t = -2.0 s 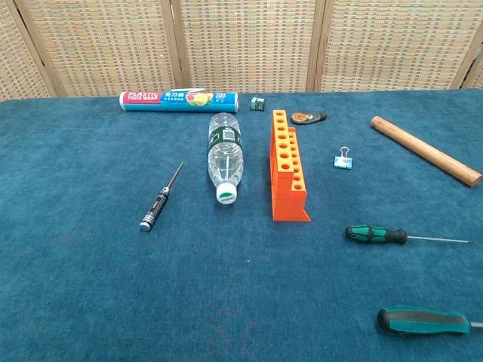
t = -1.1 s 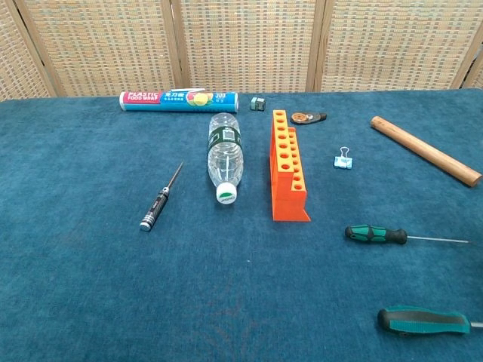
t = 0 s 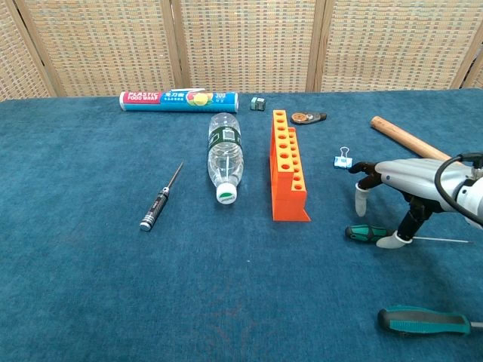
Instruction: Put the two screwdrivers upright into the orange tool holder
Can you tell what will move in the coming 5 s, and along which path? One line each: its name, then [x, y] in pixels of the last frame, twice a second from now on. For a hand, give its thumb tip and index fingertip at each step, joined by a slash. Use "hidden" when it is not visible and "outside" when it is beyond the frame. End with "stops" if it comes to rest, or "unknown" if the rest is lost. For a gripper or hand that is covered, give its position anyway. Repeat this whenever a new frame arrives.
small green and black screwdriver: [400, 236] [400, 236] [400, 236] [395, 233] [387, 200] [365, 108] [319, 76] [293, 63] [301, 73] [311, 80] [316, 91]
five-fingered robot hand: [378, 244]/[361, 215] [374, 245]/[361, 222] [374, 247]/[362, 227] [375, 246]/[370, 229] [371, 210]/[367, 187] [352, 108]/[357, 66] [309, 64]/[318, 34] [286, 48]/[298, 28] [295, 56]/[306, 37] [307, 64]/[315, 46] [314, 73]/[321, 56]

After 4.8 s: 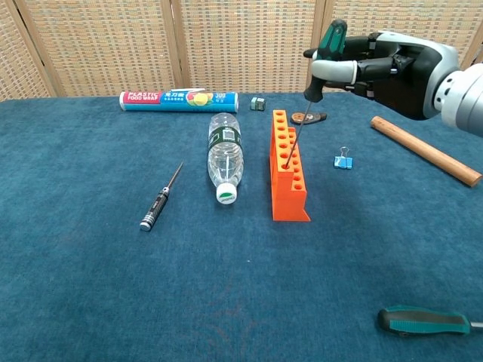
small green and black screwdriver: [315, 87] [317, 97] [309, 131] [302, 155] [301, 157] [300, 158] [300, 158] [300, 158] [300, 158] [299, 157] [296, 156]
five-fingered robot hand: [312, 68]/[320, 51] [315, 81]/[323, 63] [309, 117]/[313, 104] [303, 137]/[313, 129] [293, 133]/[299, 123] [256, 112]/[253, 83] [247, 90]/[236, 47] [325, 157]/[300, 83] [362, 168]/[329, 109] [352, 160]/[315, 126] [333, 158]/[295, 129]

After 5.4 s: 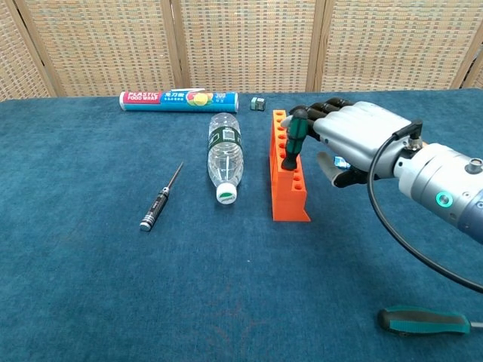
large teal and grey screwdriver: [455, 323] [455, 323] [455, 323] [455, 323] [455, 323] [451, 317] [431, 269] [408, 142] [373, 62] [318, 35] [300, 47]
five-fingered robot hand: [319, 155]/[282, 124] [329, 143]/[291, 109] [395, 219]/[352, 155] [430, 299]/[386, 239] [432, 333]/[396, 285] [430, 333]/[404, 297] [415, 280]/[402, 251] [405, 149]/[415, 106] [369, 61]/[380, 19] [315, 26]/[325, 0] [294, 39]/[304, 11]

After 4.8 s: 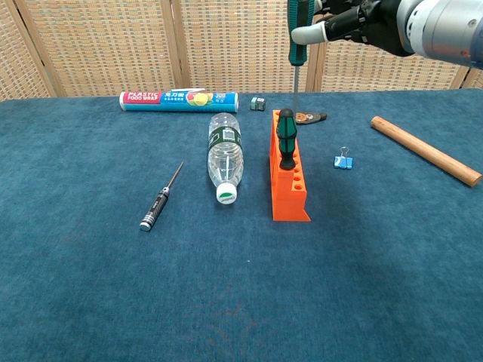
large teal and grey screwdriver: [298, 44] [302, 51] [299, 48] [292, 51] [287, 57] [288, 64] [287, 81] [285, 102] [285, 113] [283, 122] [281, 123]
five-fingered robot hand: [293, 35]/[303, 8] [296, 45]/[306, 16] [294, 40]/[303, 13] [287, 43]/[296, 16] [281, 50]/[291, 22] [281, 56]/[292, 29] [281, 73]/[292, 45] [280, 93]/[290, 65] [281, 105]/[292, 76] [281, 116]/[291, 86] [280, 119]/[289, 87]

